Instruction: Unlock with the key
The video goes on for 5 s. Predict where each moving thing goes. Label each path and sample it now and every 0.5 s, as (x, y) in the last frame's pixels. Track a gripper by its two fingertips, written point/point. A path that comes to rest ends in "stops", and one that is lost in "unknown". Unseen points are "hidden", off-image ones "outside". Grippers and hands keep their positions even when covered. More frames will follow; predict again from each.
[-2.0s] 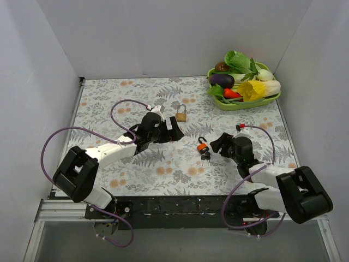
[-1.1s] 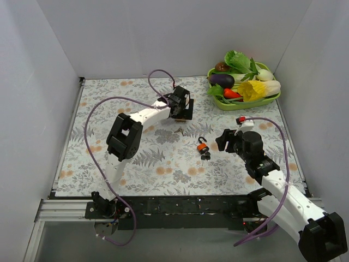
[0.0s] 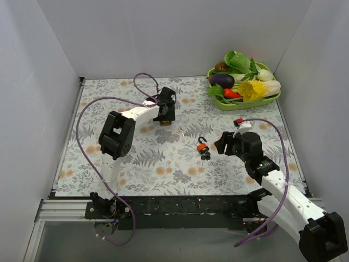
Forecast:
brass padlock: (166, 118) (147, 129) (148, 130) (149, 130) (149, 130) (149, 130) (149, 130) (149, 130) hidden hidden hidden
small silver keys: (181, 131) (181, 131) hidden hidden (181, 131) (183, 132) (185, 133) (188, 135) (190, 135) (190, 135) (189, 140)
robot's left gripper: (160, 120)/(170, 120) (143, 132)/(153, 127) (142, 138)/(158, 129) (137, 127)/(154, 120) (137, 127)/(154, 123) (151, 129)/(165, 128) (167, 128)/(173, 128) (181, 132)/(185, 132) (182, 134)/(187, 132) (186, 137)/(189, 136) (190, 137)/(190, 137)
robot's right gripper: (215, 143)/(225, 141) (193, 143)/(201, 140) (179, 128)/(187, 125) (175, 130)/(182, 127) (179, 126)/(179, 126) (181, 125)/(181, 125) (186, 124)/(186, 124) (187, 128)/(187, 128) stops

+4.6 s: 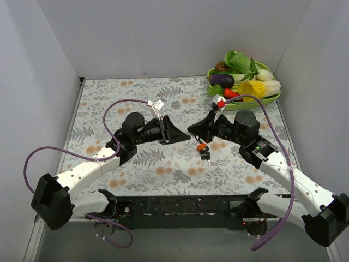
small silver keys: (190, 135) (189, 142) (187, 149) (184, 154) (184, 157) (185, 159) (185, 158) (191, 149) (199, 141) (207, 142) (209, 144)
robot's left gripper: (187, 137)/(190, 137) (190, 137)/(190, 137) (186, 140)/(187, 140) (181, 155)/(182, 155) (182, 157)/(182, 158) (183, 157)/(183, 157) (182, 157)/(183, 158) (168, 139)/(180, 146) (146, 143)/(162, 133) (141, 138)/(155, 127) (144, 135)/(157, 125)
robot's right gripper: (188, 128)/(188, 128) (188, 129)/(188, 129) (188, 133)/(195, 126) (189, 155)/(189, 145) (186, 161)/(185, 153) (185, 157)/(184, 154) (184, 155)/(184, 155) (187, 148)/(187, 148) (202, 141)/(202, 141) (210, 142)/(210, 142) (211, 144)/(211, 144)

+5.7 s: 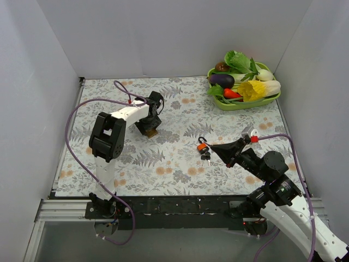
brass padlock: (149, 130) (149, 132) (155, 136) (157, 136) (157, 135) (155, 136) (155, 135) stops
small silver keys: (209, 146) (207, 146) (193, 148) (183, 149) (174, 148) (167, 143) (166, 144) (165, 145) (164, 144) stops
robot's left gripper: (144, 135)/(153, 129) (146, 136)/(154, 130) (156, 142)/(162, 133) (159, 140)/(164, 130) (157, 139)/(162, 130) (156, 141)/(160, 131) (155, 140)/(160, 131) (154, 142)/(159, 132) (154, 141)/(158, 132) (153, 140)/(157, 131) (152, 139)/(157, 130)
robot's right gripper: (211, 146)/(211, 146) (209, 146)/(209, 146) (197, 150)/(197, 150) (185, 153)/(185, 153) (176, 147)/(176, 147) (169, 143)/(169, 143) (168, 144)/(168, 144) (167, 145)/(167, 145) (166, 145)/(166, 145) (166, 142)/(166, 142) (164, 142)/(164, 142)

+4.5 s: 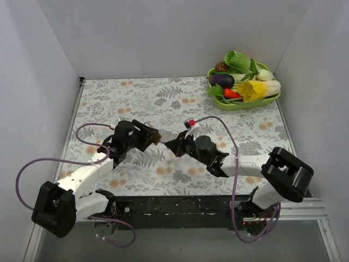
brass padlock: (153, 135) (153, 135) (152, 135) (154, 134) (156, 133) (154, 134) (154, 134) (154, 133) (156, 133) (157, 131) (160, 128)
robot's left gripper: (153, 140)/(157, 131) (152, 139)/(157, 130) (152, 140)/(156, 131) (155, 138)/(160, 129) (155, 138)/(160, 129) (154, 139)/(158, 130) (154, 138)/(159, 129) (154, 138)/(158, 129) (155, 138)/(160, 129) (156, 136)/(161, 127) (161, 133)/(165, 125)

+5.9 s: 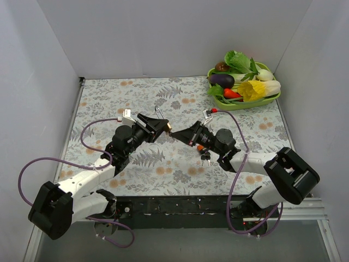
brass padlock: (164, 122) (165, 124) (166, 124) (165, 127) (165, 127) (163, 127) (165, 128) (170, 132) (171, 134) (172, 137) (171, 138)
small silver keys: (171, 134) (173, 135) (172, 135) (170, 138) hidden (168, 139) (170, 142) hidden hidden hidden (182, 152)
robot's left gripper: (165, 127)/(168, 121) (166, 128)/(168, 122) (166, 130)/(169, 122) (164, 132)/(169, 124) (164, 133)/(169, 125) (162, 133)/(167, 124) (161, 133)/(168, 120) (151, 127)/(158, 118) (164, 123)/(171, 123) (167, 128)/(173, 127) (166, 128)/(172, 126)
robot's right gripper: (171, 134)/(171, 134) (174, 134)/(174, 134) (174, 132)/(176, 132) (173, 136)/(179, 133) (165, 137)/(171, 132) (165, 132)/(166, 131) (167, 132)/(168, 131) (174, 136)/(176, 135) (176, 141)/(177, 140) stops

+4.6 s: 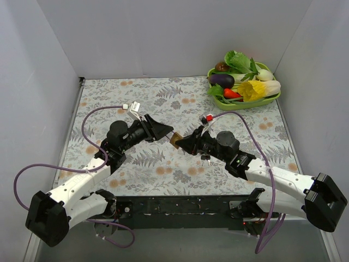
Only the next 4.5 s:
brass padlock: (172, 137) (172, 138) (173, 138) (173, 139) (171, 143) (171, 143) (172, 142) (173, 144) (174, 148) (175, 153)
small silver keys: hidden (182, 152) hidden hidden (183, 158) (182, 161) hidden (185, 160) (185, 164) (186, 167)
robot's left gripper: (167, 128)/(172, 127) (164, 127)/(170, 126) (158, 129)/(169, 126) (163, 134)/(171, 124) (169, 127)/(175, 118) (171, 125)/(175, 121) (158, 124)/(165, 120) (162, 131)/(168, 127) (167, 132)/(168, 132) (168, 140)/(169, 139)
robot's right gripper: (176, 141)/(177, 140) (176, 142)/(177, 141) (177, 142)/(178, 142) (177, 143)/(178, 142) (175, 149)/(176, 148) (175, 151)/(175, 150) (177, 149)/(178, 148) (177, 150)/(178, 149) (179, 152)/(180, 152) (179, 158)/(180, 158)

